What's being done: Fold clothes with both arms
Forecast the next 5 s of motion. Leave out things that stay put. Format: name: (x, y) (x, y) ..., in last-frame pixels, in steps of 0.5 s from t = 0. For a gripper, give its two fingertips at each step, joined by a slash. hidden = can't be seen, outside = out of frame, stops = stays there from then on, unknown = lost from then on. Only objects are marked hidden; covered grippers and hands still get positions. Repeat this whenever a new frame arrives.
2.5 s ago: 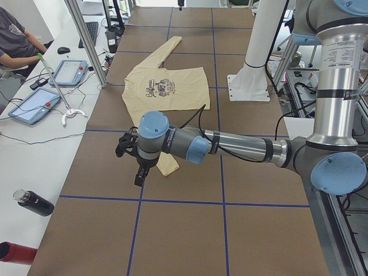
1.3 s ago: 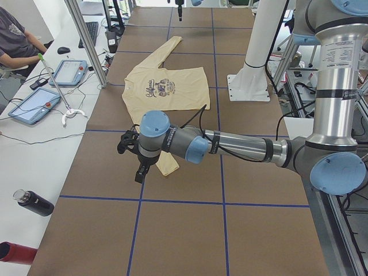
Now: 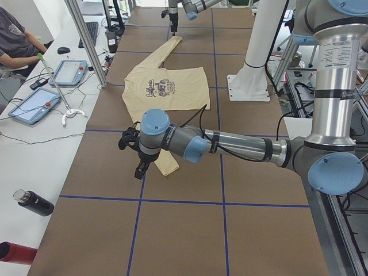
robot's right gripper: (174, 37)/(176, 33) (174, 39)/(176, 35) (175, 39)/(176, 36) (175, 38)/(175, 38) (169, 36)/(169, 36) (158, 47)/(158, 47) (151, 62)/(151, 62) (155, 76)/(155, 76) (156, 85)/(156, 85) (154, 93)/(154, 93) (154, 97)/(154, 94)

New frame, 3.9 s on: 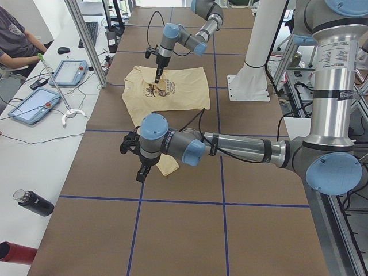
robot's left gripper: (143, 179)/(153, 161) (143, 178)/(153, 161) (144, 178)/(154, 161) (149, 174)/(159, 158) (157, 173)/(163, 158) (158, 178)/(164, 165) (162, 176)/(164, 171) (165, 176)/(166, 175) (165, 156)/(165, 156) (155, 106)/(155, 106) (153, 62)/(153, 62)
robot's right gripper: (156, 83)/(156, 83) (154, 93)/(154, 92) (154, 96)/(154, 95) (151, 94)/(155, 88) (152, 73)/(157, 68) (154, 56)/(159, 52) (155, 52)/(159, 48) (153, 54)/(158, 50) (150, 46)/(154, 42) (155, 32)/(158, 27) (163, 24)/(164, 19)

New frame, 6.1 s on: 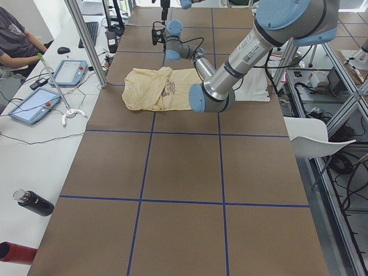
robot's left gripper: (164, 51)/(163, 40) (164, 66)/(164, 52) (162, 74)/(163, 60) (162, 74)/(163, 61) (162, 74)/(163, 61) (162, 75)/(163, 61) (162, 75)/(163, 61) (163, 80)/(163, 66) (165, 85)/(165, 71) (181, 92)/(178, 79) (201, 102)/(197, 91)
robot's right gripper: (164, 25)/(165, 21) (176, 44)/(181, 41) (197, 62)/(204, 60) (202, 67)/(208, 64) (201, 69)/(207, 65) (200, 69)/(206, 66) (200, 69)/(206, 66) (201, 69)/(205, 67) (201, 67)/(201, 67) (201, 65)/(201, 65) (205, 65)/(205, 65)

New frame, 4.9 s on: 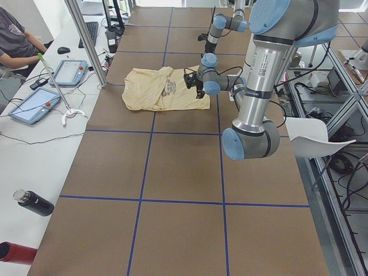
yellow long-sleeved shirt: (166, 89) (166, 89) (167, 88) (168, 88) (168, 88) (168, 88) (168, 87) (173, 86) (171, 85) (166, 85) (163, 84)
robot's left gripper: (197, 99)/(193, 88) (209, 109)/(205, 100) (212, 109)/(208, 102) (212, 108)/(209, 102) (213, 108)/(209, 102) (213, 108)/(210, 104) (211, 104)/(211, 104) (215, 99)/(215, 99) (219, 92)/(219, 92) (187, 85)/(187, 85) (159, 88)/(159, 88)
robot's right gripper: (204, 64)/(204, 64) (207, 65)/(207, 65) (207, 64)/(207, 64) (207, 64)/(207, 64) (207, 64)/(208, 64) (207, 64)/(207, 64) (207, 64)/(207, 64) (212, 61)/(212, 61) (214, 57)/(214, 57) (188, 54)/(188, 54) (160, 50)/(160, 50)

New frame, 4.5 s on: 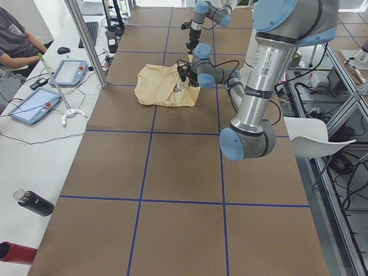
yellow long-sleeved shirt: (167, 85) (163, 84) (159, 84) stops
robot's left gripper: (190, 85)/(190, 85) (160, 87)/(160, 87) (146, 94)/(146, 94) (140, 99)/(140, 98) (138, 100)/(138, 97) (136, 96)/(135, 93) stops
robot's right gripper: (190, 54)/(191, 54) (161, 50)/(161, 50) (149, 56)/(149, 56) (148, 62)/(148, 62) (145, 64)/(148, 61) (147, 57)/(155, 54) (164, 57)/(172, 55) (172, 63)/(179, 61) (177, 66)/(183, 64) (179, 67)/(182, 66) (181, 65)/(181, 65)

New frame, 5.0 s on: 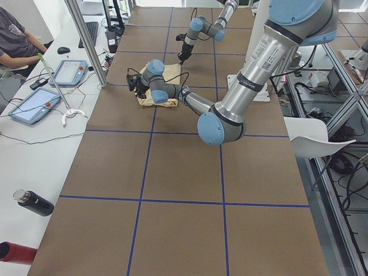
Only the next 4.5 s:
yellow long-sleeved shirt: (159, 85) (159, 85) (159, 85) (160, 85) (160, 85) (160, 85) (168, 81) (181, 76) (188, 75) (189, 75)
robot's left gripper: (137, 96)/(136, 93) (137, 97)/(136, 93) (136, 98)/(136, 94) (136, 99)/(135, 95) (136, 100)/(135, 96) (136, 100)/(135, 96) (136, 99)/(135, 96) (142, 92)/(141, 88) (158, 83)/(157, 79) (171, 87)/(169, 80)
robot's right gripper: (181, 65)/(181, 65) (181, 64)/(181, 64) (177, 64)/(181, 63) (176, 65)/(182, 63) (177, 66)/(182, 65) (179, 66)/(179, 66) (187, 64)/(187, 64) (210, 63)/(210, 63) (222, 65)/(223, 64) (213, 60)/(220, 57)

